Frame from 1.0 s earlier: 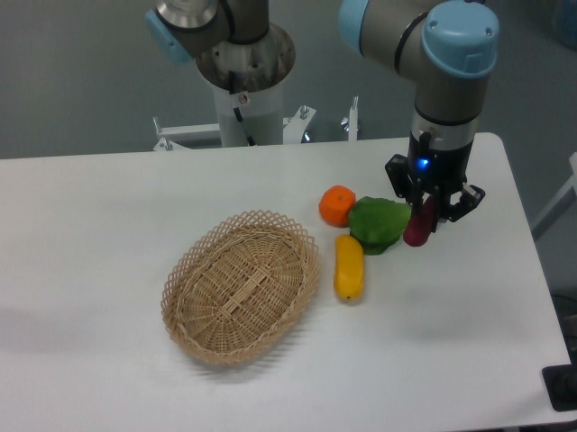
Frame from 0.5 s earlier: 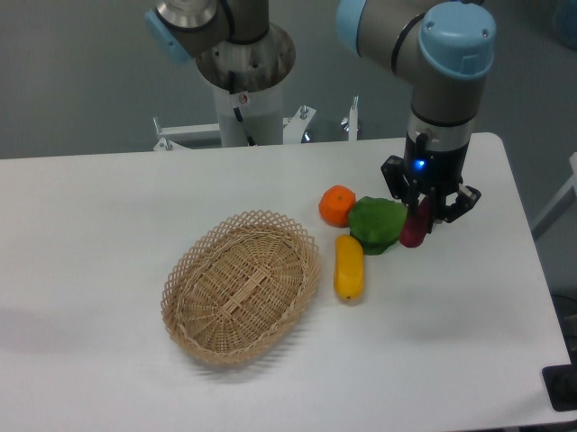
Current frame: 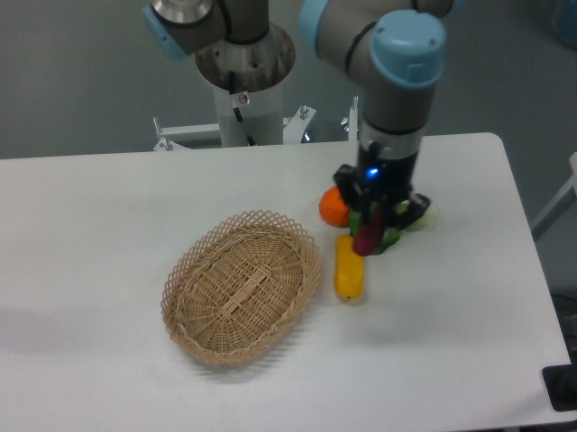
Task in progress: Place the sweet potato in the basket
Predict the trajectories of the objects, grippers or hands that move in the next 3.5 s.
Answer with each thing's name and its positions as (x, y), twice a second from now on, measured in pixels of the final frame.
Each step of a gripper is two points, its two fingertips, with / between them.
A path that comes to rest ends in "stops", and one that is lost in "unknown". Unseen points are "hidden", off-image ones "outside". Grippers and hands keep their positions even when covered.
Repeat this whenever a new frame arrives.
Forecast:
purple sweet potato: (370, 229) (279, 267) (243, 287) (236, 293) (238, 295) stops
gripper: (381, 235)/(364, 228) (293, 270)/(274, 264) (245, 301)/(229, 294) (242, 299)/(227, 289) (253, 305)/(215, 281) (265, 298)/(222, 277) (325, 270)/(275, 252) (363, 238)/(318, 213)

